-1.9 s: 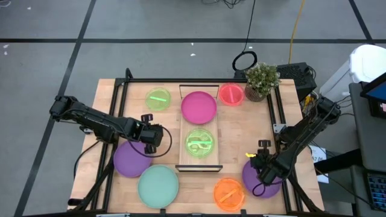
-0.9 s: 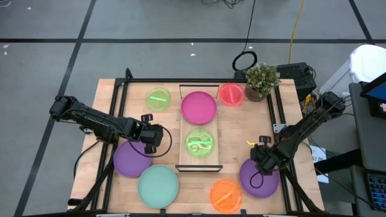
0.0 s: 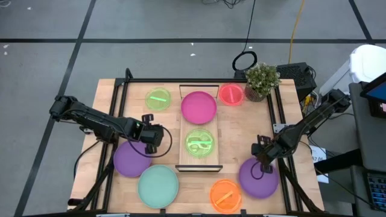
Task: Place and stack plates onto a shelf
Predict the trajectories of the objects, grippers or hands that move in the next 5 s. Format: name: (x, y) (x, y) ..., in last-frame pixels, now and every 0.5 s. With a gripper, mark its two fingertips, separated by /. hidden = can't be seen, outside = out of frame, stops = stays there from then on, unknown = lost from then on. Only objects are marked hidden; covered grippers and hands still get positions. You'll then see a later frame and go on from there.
purple plate: (258, 178) (255, 178) (256, 177) (253, 168) (242, 153) (229, 126) (215, 109) (202, 105) (198, 103) stops
robot's right gripper: (257, 159)/(257, 159) (257, 159)/(257, 159) (257, 158)/(257, 158) (258, 152)/(258, 152) (250, 134)/(250, 134) (242, 111)/(242, 111) (230, 100)/(230, 100) (216, 97)/(216, 97) (211, 96)/(211, 96) (213, 94)/(213, 94) (211, 98)/(211, 98)

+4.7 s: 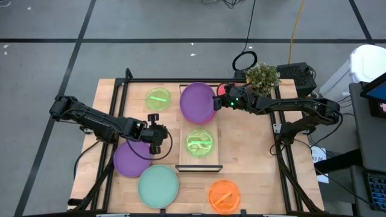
robot's left gripper: (165, 131)/(165, 134) (165, 129)/(165, 131) (166, 129)/(166, 132) (166, 129)/(166, 132) (166, 129)/(166, 132) (166, 129)/(167, 132) (166, 131)/(167, 134) (165, 141)/(165, 144) (164, 146)/(164, 148) (162, 150)/(163, 153) (160, 154)/(160, 157)
robot's right gripper: (213, 96)/(213, 96) (212, 98)/(212, 98) (213, 98)/(214, 98) (212, 98)/(214, 97) (214, 112)/(215, 110) (220, 123)/(220, 121) (222, 129)/(222, 126) (223, 135)/(223, 132) (227, 135)/(227, 132) stops

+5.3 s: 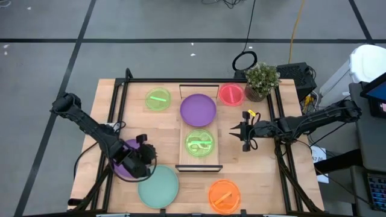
robot's left gripper: (156, 154)/(157, 156) (158, 146)/(159, 148) (155, 129)/(155, 131) (152, 122)/(153, 124) (152, 121)/(153, 126) (150, 121)/(152, 127) (150, 118)/(152, 125) (156, 114)/(157, 120) stops

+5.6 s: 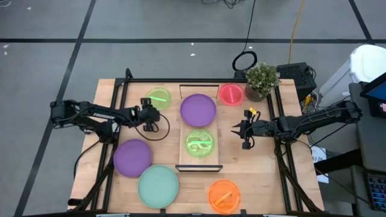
translucent green plate: (158, 99) (158, 99) (158, 99) (159, 98) (157, 97) (158, 99) (160, 99) (162, 98) (167, 103) (177, 116) (186, 129)
robot's left gripper: (154, 108)/(155, 114) (154, 106)/(154, 112) (153, 106)/(154, 110) (155, 107)/(155, 109) (155, 108)/(155, 108) (155, 109)/(155, 109) (157, 109)/(157, 109) (158, 110)/(158, 110) (161, 115)/(161, 115) (167, 129)/(167, 129) (178, 145)/(178, 145)

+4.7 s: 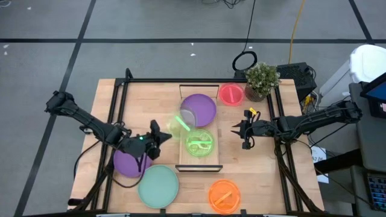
translucent green plate: (182, 123) (189, 133) (197, 142) stops
robot's left gripper: (172, 136)/(172, 136) (180, 151)/(180, 151) (183, 151)/(183, 151) (185, 153)/(185, 153) (187, 150)/(186, 151) (187, 148)/(186, 151) (183, 148)/(182, 151) (177, 148)/(176, 151) (171, 140)/(171, 143) (160, 135)/(160, 138) (161, 135)/(161, 138)
robot's right gripper: (231, 130)/(231, 127) (231, 130)/(231, 127) (231, 130)/(231, 127) (231, 130)/(231, 127) (231, 130)/(231, 127) (231, 131)/(231, 127) (230, 130)/(231, 127) (229, 130)/(230, 127) (230, 132)/(230, 129) (230, 127)/(230, 124) (231, 117)/(232, 114)

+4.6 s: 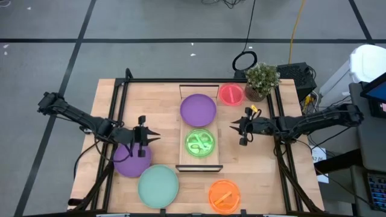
robot's right gripper: (230, 126)/(230, 123) (231, 116)/(232, 113) (231, 111)/(232, 108) (229, 108)/(230, 105) (228, 108)/(229, 105) (227, 108)/(228, 105) (229, 107)/(230, 104) (229, 108)/(230, 103) (229, 107)/(231, 102) (230, 106)/(231, 103) (230, 106)/(230, 106)

